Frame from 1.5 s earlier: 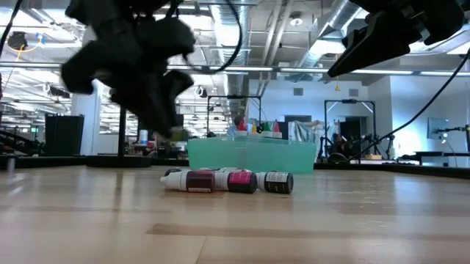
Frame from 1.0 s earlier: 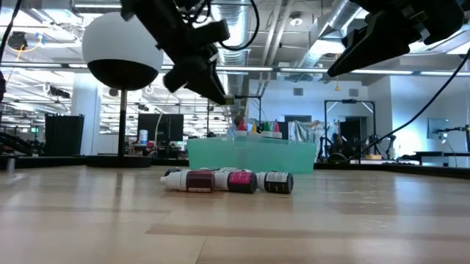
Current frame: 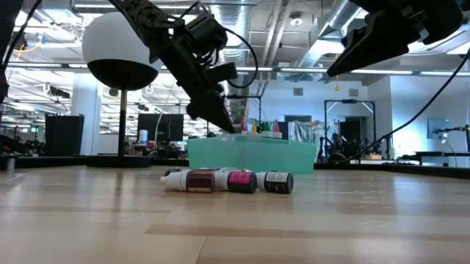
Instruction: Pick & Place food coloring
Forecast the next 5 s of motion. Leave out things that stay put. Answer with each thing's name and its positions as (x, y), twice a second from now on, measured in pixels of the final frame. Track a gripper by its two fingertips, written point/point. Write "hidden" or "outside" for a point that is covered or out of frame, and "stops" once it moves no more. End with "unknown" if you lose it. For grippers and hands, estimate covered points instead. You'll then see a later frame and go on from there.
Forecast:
dark food coloring bottle: hidden hidden hidden hidden hidden (313, 178) (298, 177) (296, 177) (299, 177) (303, 177) (304, 174)
robot's left gripper: (233, 129)/(233, 131) (228, 122)/(228, 125) (199, 92)/(193, 90) (180, 72)/(172, 70) (173, 61)/(165, 60) (173, 61)/(165, 60) (173, 61)/(165, 61) (173, 62)/(165, 61) (172, 62)/(164, 61) (171, 64)/(162, 63) (169, 66)/(160, 65)
robot's right gripper: (335, 72)/(328, 75) (324, 65)/(317, 69) (288, 94)/(278, 96) (276, 137)/(263, 135) (276, 171)/(262, 167) (292, 187)/(279, 183) (298, 189)/(287, 187) (307, 193)/(296, 191) (308, 194)/(297, 192) (306, 194)/(298, 192) (309, 176)/(302, 175)

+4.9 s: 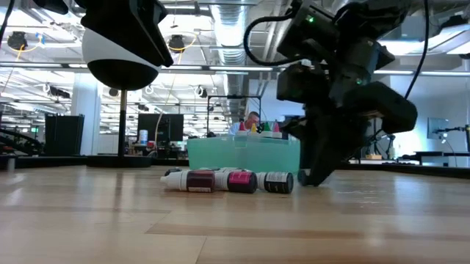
dark food coloring bottle: (305, 177) (296, 163) (286, 148) (277, 134) hidden hidden hidden hidden hidden hidden hidden
white-capped food coloring bottle: (178, 176) (178, 176) (178, 176) (178, 176) (178, 176) (178, 176) (178, 176) (162, 176) (147, 175) stops
robot's left gripper: (169, 65)/(161, 64) (166, 68)/(157, 69) (165, 69)/(157, 69) (165, 69)/(157, 69) (166, 69)/(158, 70) (175, 101)/(166, 105) (179, 139)/(165, 143) (183, 157)/(166, 162) (187, 170)/(170, 176) (178, 146)/(162, 149) (163, 156)/(146, 159)
robot's right gripper: (310, 185)/(302, 184) (289, 116)/(285, 116) (279, 112)/(279, 110) (274, 135)/(274, 133) (274, 135)/(276, 132) (266, 97)/(264, 95) (299, 64)/(290, 68) (330, 37)/(312, 47) (333, 35)/(315, 45) (335, 41)/(317, 51) (334, 38)/(316, 48)

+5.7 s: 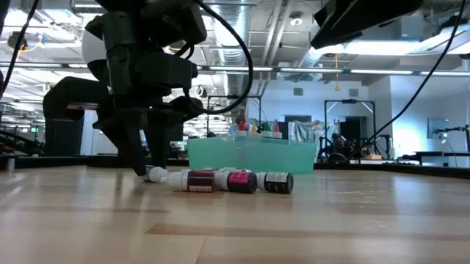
white-capped food coloring bottle: (155, 175) (156, 175) (157, 175) (157, 175) (157, 175) (155, 175) (153, 175) (153, 175) (153, 175) (153, 175) (163, 163)
robot's left gripper: (158, 172)/(142, 175) (158, 172)/(148, 173) (157, 172)/(148, 173) (157, 172)/(148, 173) (157, 172)/(148, 173) (156, 172)/(146, 173) (158, 172)/(143, 174) (156, 179)/(140, 182) (154, 180)/(142, 182) (152, 180)/(144, 182) (155, 178)/(148, 179)

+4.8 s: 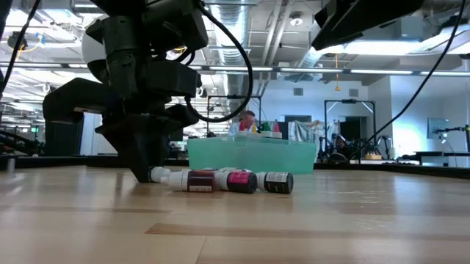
white-capped food coloring bottle: (156, 175) (175, 146) (226, 106) (244, 113) (244, 131) hidden hidden hidden hidden hidden hidden
robot's left gripper: (155, 180)/(147, 181) (175, 151)/(169, 152) (229, 101)/(228, 104) (245, 111)/(247, 112) (245, 140)/(246, 142) (243, 140)/(246, 144) (243, 103)/(244, 104) (208, 53)/(205, 49) (179, 56)/(176, 54) stops
robot's right gripper: (334, 37)/(316, 48) (334, 38)/(316, 48) (340, 48)/(322, 57) (339, 47)/(321, 56) (340, 51)/(322, 60) (336, 53)/(319, 62) (332, 48)/(315, 57) (287, 88)/(276, 93) (265, 128)/(259, 134) (268, 165)/(263, 166) (267, 170)/(262, 170)

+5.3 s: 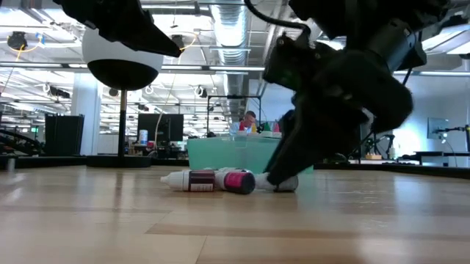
black food coloring bottle: (275, 182) (276, 182) (279, 177) (290, 152) (300, 128) (273, 112) (257, 116) (250, 133) hidden hidden hidden
robot's right gripper: (270, 184)/(265, 182) (272, 197)/(266, 193) (274, 200)/(271, 198) (280, 196)/(276, 194) (295, 136)/(289, 136) (258, 94)/(258, 93) (245, 123)/(247, 122) (245, 133)/(247, 132) stops

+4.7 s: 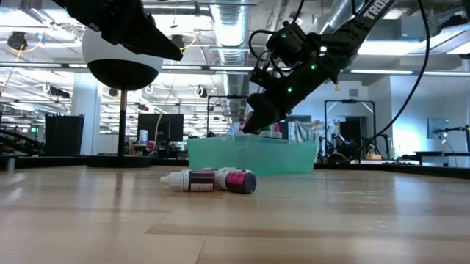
robot's left gripper: (182, 57)/(179, 54) (182, 57)/(179, 54) (181, 57)/(179, 55) (178, 63)/(175, 61) (179, 58)/(175, 55) (178, 58)/(174, 54) (178, 59)/(174, 55) (174, 55)/(167, 48) (174, 35)/(164, 25) (180, 17)/(164, 1) (188, 74)/(172, 65)
robot's right gripper: (244, 131)/(247, 130) (242, 131)/(248, 130) (235, 121)/(241, 118) (248, 70)/(250, 70) (280, 44)/(275, 47) (321, 35)/(312, 41) outside outside outside outside outside

